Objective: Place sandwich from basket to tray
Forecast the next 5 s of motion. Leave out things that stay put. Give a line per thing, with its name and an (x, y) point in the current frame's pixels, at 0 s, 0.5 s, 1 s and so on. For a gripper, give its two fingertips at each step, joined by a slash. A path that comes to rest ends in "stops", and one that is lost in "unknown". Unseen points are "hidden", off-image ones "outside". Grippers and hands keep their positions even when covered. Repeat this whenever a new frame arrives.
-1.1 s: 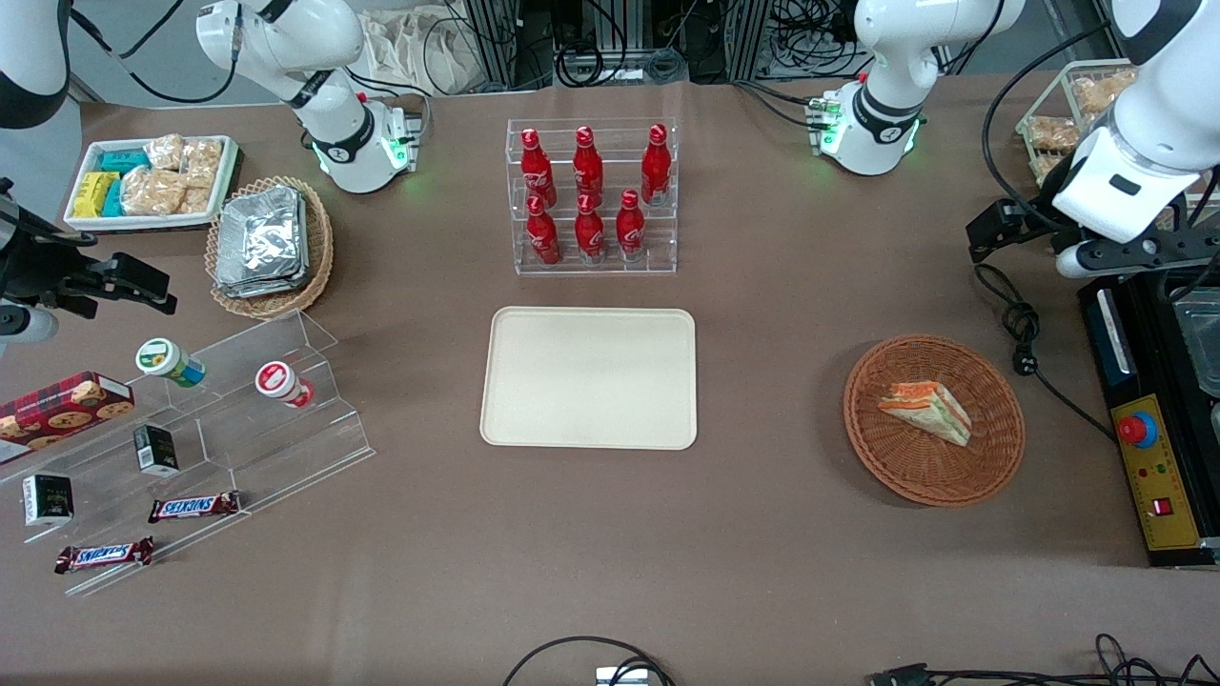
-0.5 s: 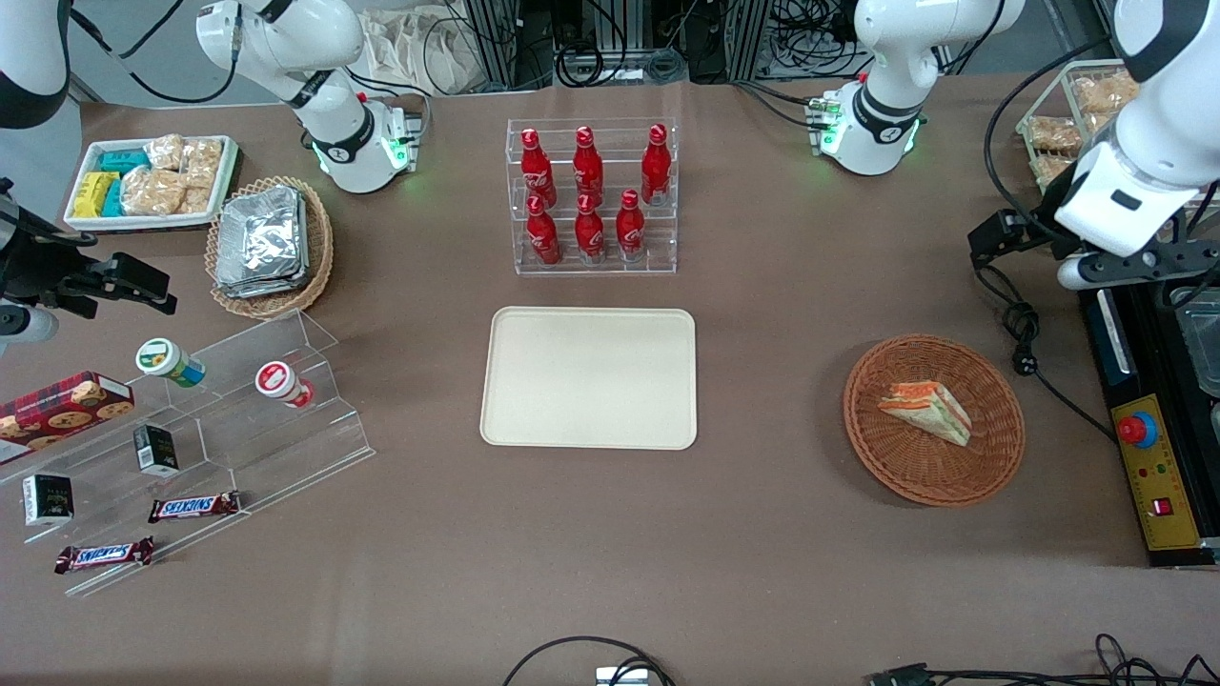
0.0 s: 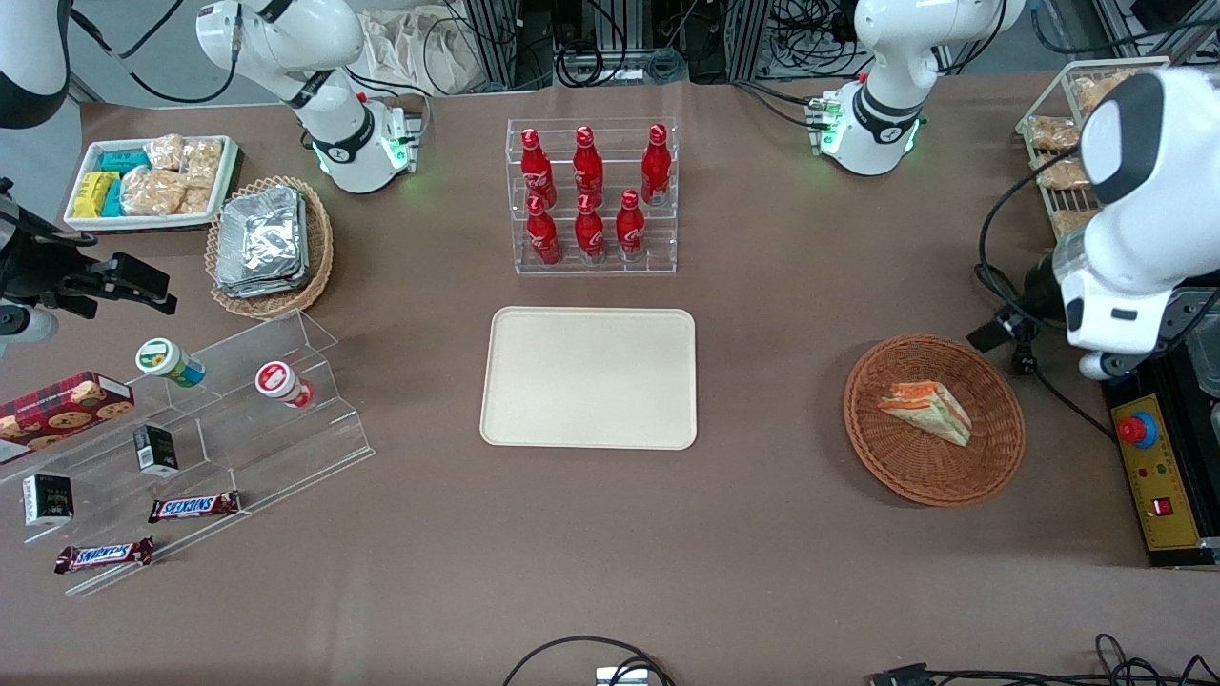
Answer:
wrapped triangular sandwich: (926, 410) (926, 410) (926, 410) (927, 409) (936, 408) (979, 402) (945, 361) (830, 339) (736, 356) (678, 366) (667, 373)
gripper: (976, 340)/(1027, 303) (947, 408)/(977, 361) (926, 415)/(949, 369) (923, 415)/(942, 375) (926, 408)/(934, 392) (988, 396)/(993, 387) (941, 340)/(952, 333) (828, 305)/(840, 302) (715, 328)/(726, 328) (667, 337)/(676, 338) (665, 353)/(674, 353)

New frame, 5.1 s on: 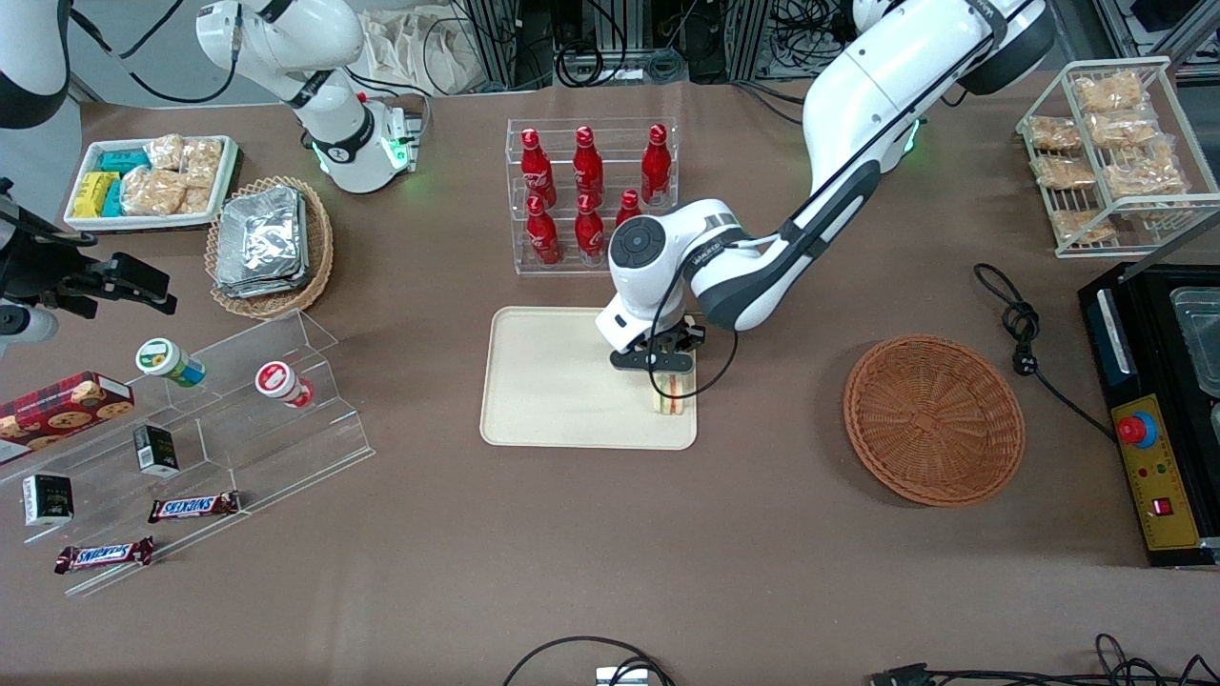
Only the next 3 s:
gripper: (664, 353)/(674, 354) (650, 355)/(687, 355) (633, 363)/(681, 344) (660, 374)/(714, 353) (755, 370)/(815, 348) (863, 359)/(930, 342) (967, 313)/(1038, 308)

